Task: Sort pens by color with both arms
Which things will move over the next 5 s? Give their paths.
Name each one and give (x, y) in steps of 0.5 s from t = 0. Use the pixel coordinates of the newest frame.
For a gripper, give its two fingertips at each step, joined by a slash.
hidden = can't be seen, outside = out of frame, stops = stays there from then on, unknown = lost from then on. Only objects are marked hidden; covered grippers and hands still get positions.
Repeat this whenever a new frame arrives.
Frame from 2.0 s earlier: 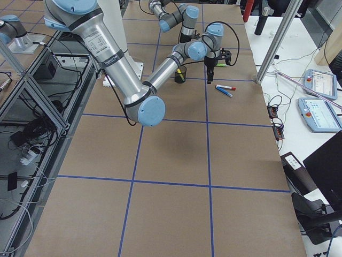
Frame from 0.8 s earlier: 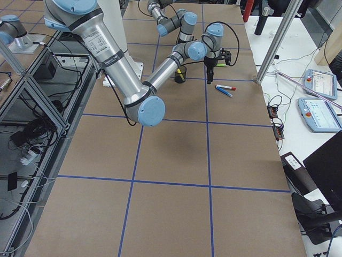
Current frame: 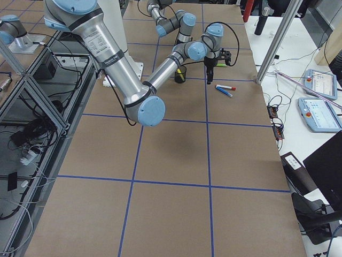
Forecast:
yellow pen: (181, 75) (181, 75) (181, 74) (181, 69) hidden hidden hidden hidden (227, 45) (223, 52) (219, 58)
robot's left gripper: (175, 65)/(175, 67) (175, 66)/(175, 68) (175, 66)/(175, 68) (175, 65)/(175, 66) (180, 55)/(179, 56) (189, 38)/(188, 38) (202, 35)/(202, 35) (214, 39)/(214, 40) (220, 43)/(220, 43) (216, 52)/(216, 53) (213, 58)/(213, 58)

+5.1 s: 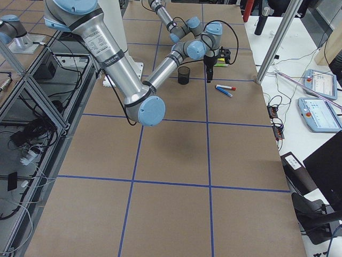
robot's left gripper: (213, 58)/(213, 59) (212, 55)/(213, 59) (213, 49)/(213, 54) (215, 22)/(213, 29) outside/(211, 3) outside outside stops
robot's right gripper: (208, 72)/(208, 82) (208, 72)/(208, 82) (209, 72)/(210, 83) (208, 85)/(211, 97) (201, 119)/(207, 134) (189, 158)/(194, 176) (188, 164)/(191, 183) (190, 163)/(192, 182) stops

